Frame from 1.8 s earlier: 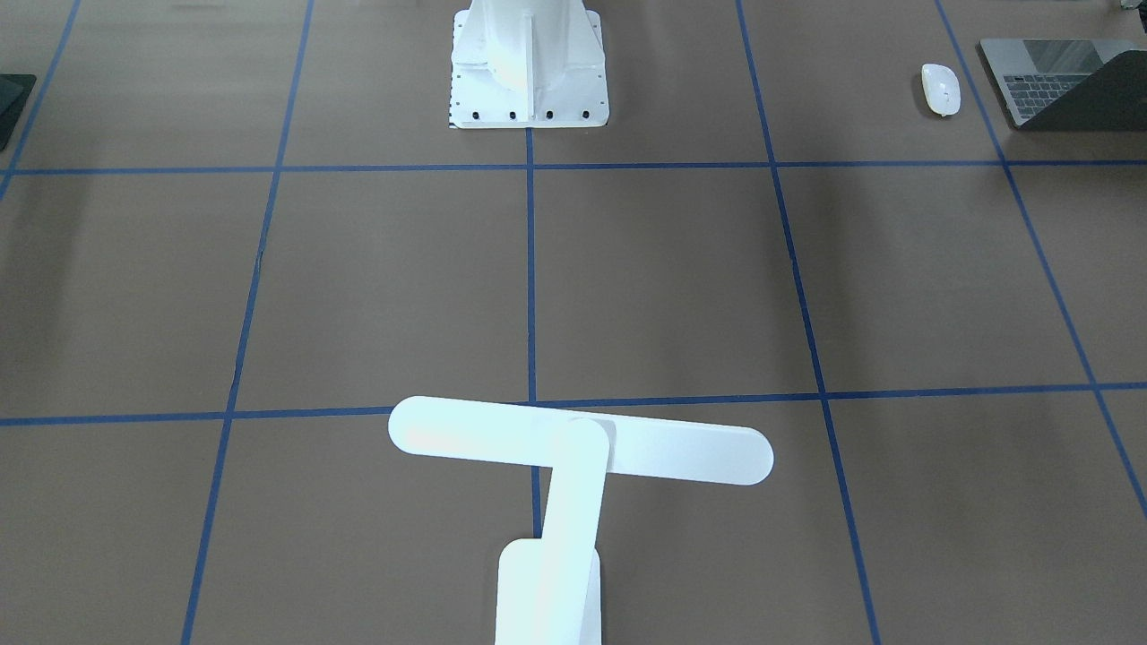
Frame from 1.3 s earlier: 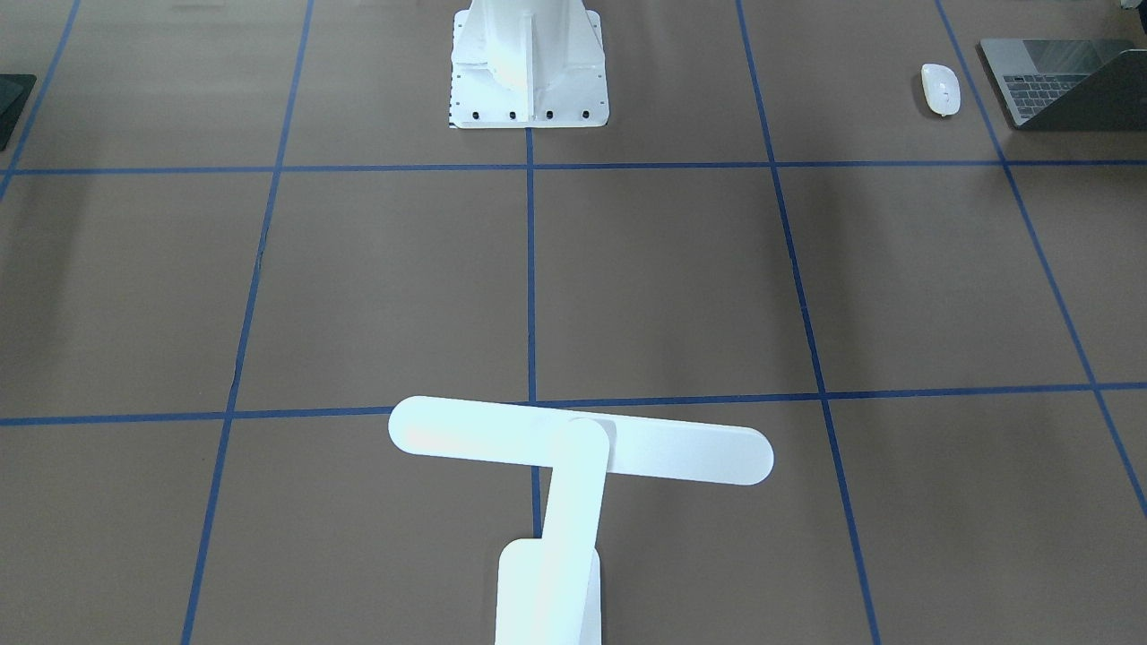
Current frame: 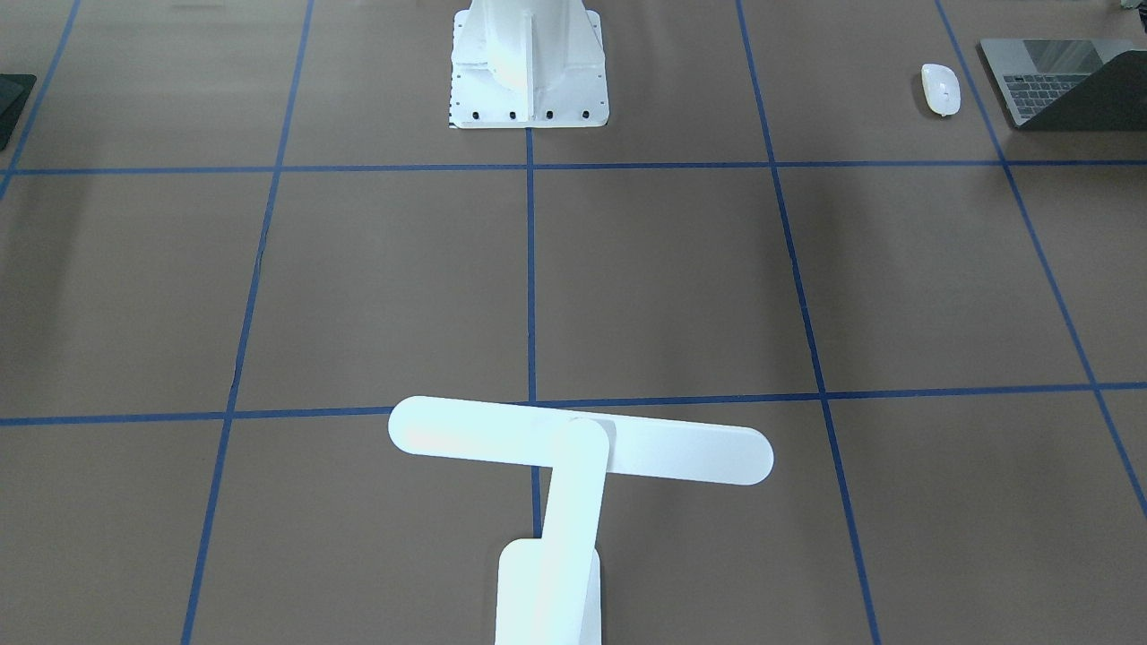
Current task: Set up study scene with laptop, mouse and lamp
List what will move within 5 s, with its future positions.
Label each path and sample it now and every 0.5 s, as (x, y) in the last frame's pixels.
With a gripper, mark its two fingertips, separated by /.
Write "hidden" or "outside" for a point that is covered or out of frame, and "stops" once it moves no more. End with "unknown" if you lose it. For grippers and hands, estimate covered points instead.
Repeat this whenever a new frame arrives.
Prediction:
grey laptop: (1079, 84) (1079, 84) (1079, 84) (1079, 84) (1079, 84) (1079, 84) (1080, 86) (1089, 105) (1098, 124) (1108, 143) (1120, 182)

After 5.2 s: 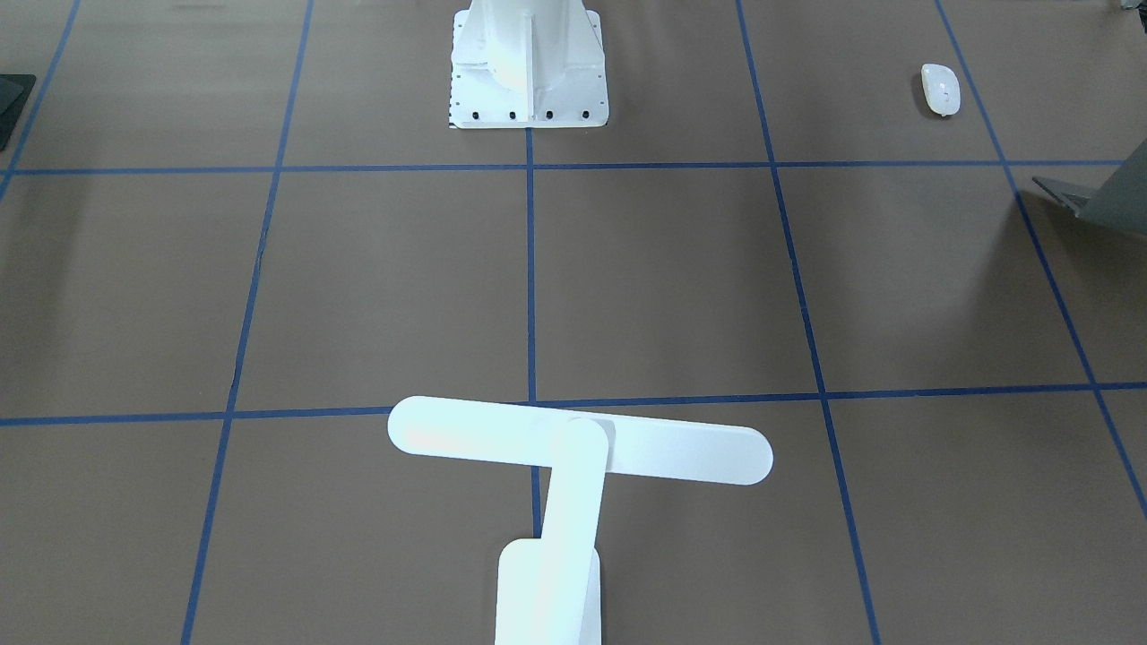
grey laptop: (1125, 197) (1099, 235) (1042, 268) (916, 289) (791, 309) (737, 325) (703, 340) (668, 355) (654, 362) stops
robot's left gripper: outside outside outside (1000, 265)/(1000, 268) (836, 273)/(836, 276) (752, 305)/(753, 308) (712, 344)/(713, 348) (691, 367)/(692, 370) (677, 392)/(677, 395) (679, 393)/(680, 397) (678, 367)/(686, 416)

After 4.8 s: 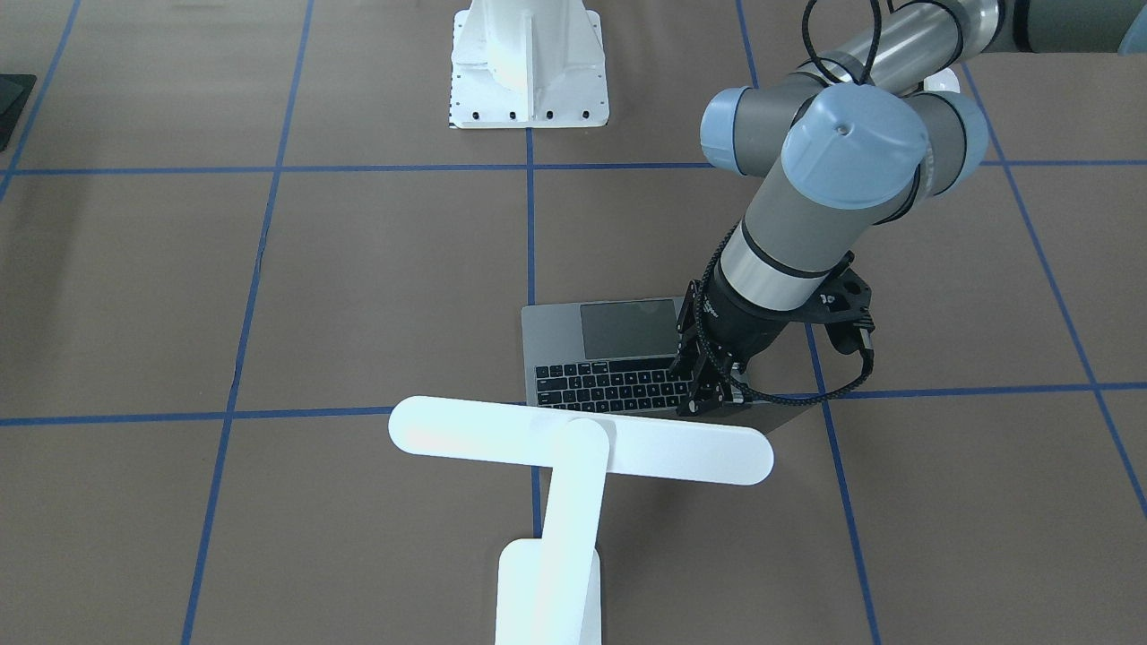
robot's left gripper: (678, 384)/(683, 406) (691, 337)/(698, 407) (782, 276)/(766, 328) (888, 224)/(853, 254) (1018, 202)/(966, 216) (1138, 180)/(1074, 180) outside/(1117, 177) outside/(1139, 169) outside stops

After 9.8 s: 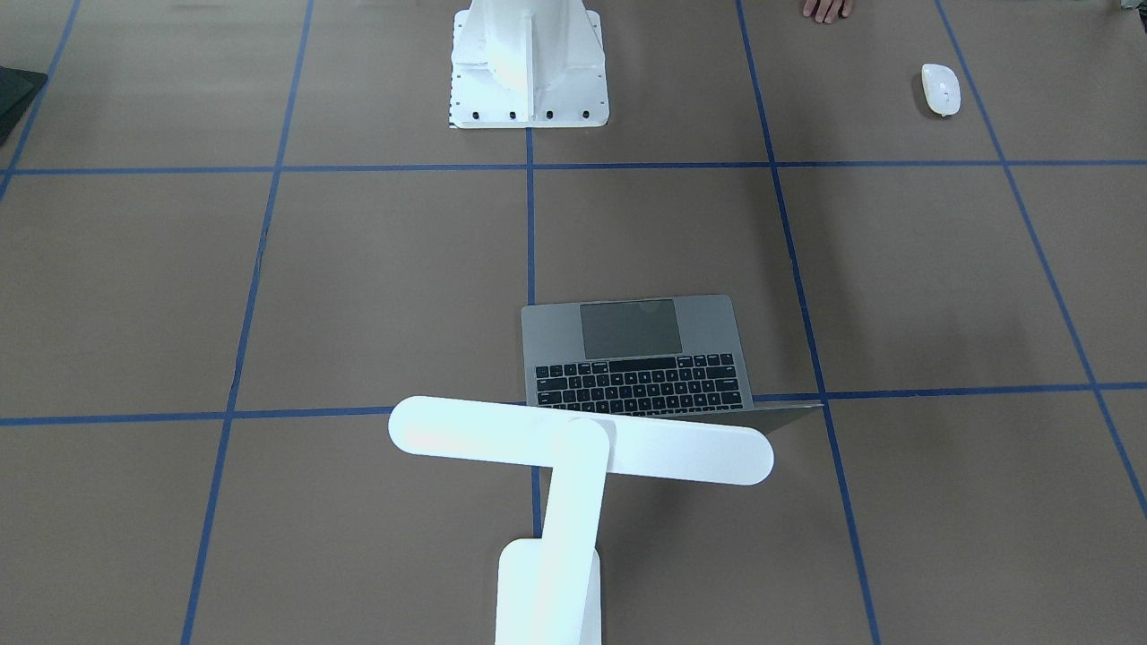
black mouse pad: (14, 99) (16, 108) (21, 133) (32, 192) (43, 251) (76, 299) (187, 306) (298, 313) (364, 330) (364, 360) (395, 374)
robot's right gripper: outside outside outside outside outside (21, 268)/(21, 268) (166, 289)/(166, 289) (306, 256)/(306, 256) (359, 316)/(359, 316) (384, 379)/(384, 379) (428, 396)/(428, 396)

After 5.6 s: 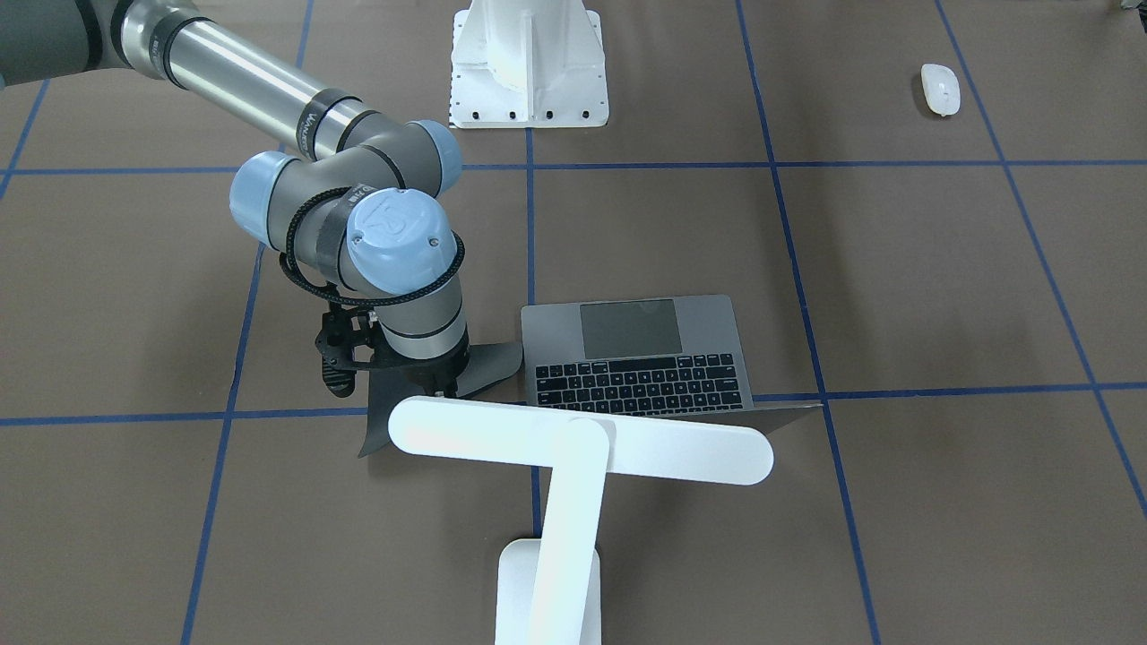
robot's left gripper: outside outside outside outside outside/(1089, 138) (1087, 114)/(1027, 103) (1085, 82)/(1027, 77) (1047, 79)/(992, 76) (987, 81)/(934, 80) (986, 84)/(934, 83) (975, 92)/(924, 89)
robot's right gripper: (448, 406)/(448, 406) (455, 418)/(447, 381) (416, 400)/(372, 354) (281, 370)/(215, 347) (118, 329)/(36, 324) (26, 283)/outside (21, 279)/outside stops

